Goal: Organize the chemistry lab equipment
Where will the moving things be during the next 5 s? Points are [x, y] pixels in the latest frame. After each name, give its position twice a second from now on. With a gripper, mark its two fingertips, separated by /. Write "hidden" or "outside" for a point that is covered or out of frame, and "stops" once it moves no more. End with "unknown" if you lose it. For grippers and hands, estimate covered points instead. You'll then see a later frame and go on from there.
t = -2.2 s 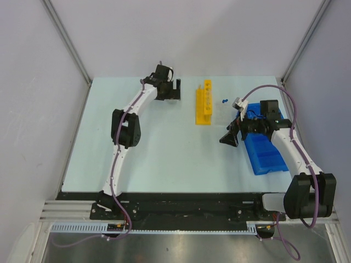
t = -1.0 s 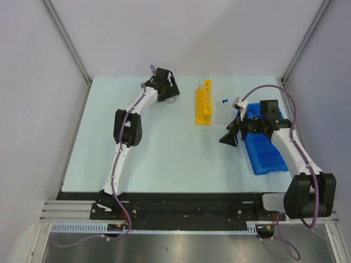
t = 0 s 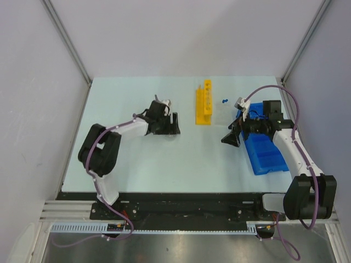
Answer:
clear glass bottle with white cap: [172, 131] [176, 139] [181, 148] [183, 151] [182, 151] [182, 151] [182, 151] [185, 151] [203, 142] [250, 132] [267, 135]
robot's left gripper: [167, 133]/[180, 132] [179, 147]/[192, 150] [179, 150]/[192, 153] [175, 146]/[190, 148] [152, 131]/[169, 133] [124, 130]/[144, 133] [122, 135]/[142, 137] stops
robot's right gripper: [221, 140]/[228, 127] [222, 145]/[226, 131] [221, 149]/[224, 134] [210, 158]/[212, 141] [198, 164]/[196, 145] [187, 161]/[188, 144] [181, 159]/[184, 143] [180, 160]/[183, 146] [195, 151]/[199, 136] [246, 132]/[259, 124] [262, 136]/[276, 133]

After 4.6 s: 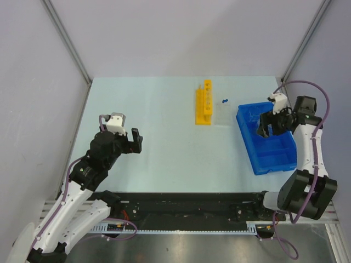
clear glass bottle with white cap: [264, 130] [267, 136] [267, 142] [267, 141] [267, 141] [267, 141] [267, 142] [267, 134] [262, 123] [256, 111] [256, 108]
blue plastic bin: [268, 137] [268, 137] [268, 136] [267, 135] [267, 135] [267, 135] [267, 135] [266, 128] [263, 117] [259, 107] [257, 104]
robot's right gripper: [257, 132]/[272, 126] [261, 139]/[275, 137] [259, 145]/[273, 144] [261, 143]/[277, 140] [263, 138]/[280, 131] [248, 143]/[260, 137] [249, 147]/[254, 145] [251, 139]/[253, 138] [247, 125]/[249, 125] [239, 110]/[240, 110] [238, 109]/[239, 109]

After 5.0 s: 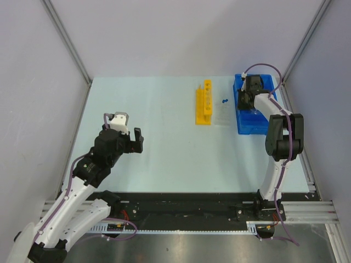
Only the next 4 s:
robot's left gripper: [122, 135]/[142, 137] [121, 135]/[142, 137] [117, 134]/[138, 136] [107, 125]/[127, 129] [108, 132]/[127, 136] [103, 138]/[122, 142] [102, 140]/[121, 143] stops
robot's right gripper: [238, 109]/[239, 109] [235, 106]/[242, 106] [243, 94]/[262, 87] [268, 93]/[288, 90] [256, 97]/[277, 94] [260, 101]/[282, 99] [263, 106]/[287, 105] [264, 108]/[289, 107] [265, 110]/[289, 109]

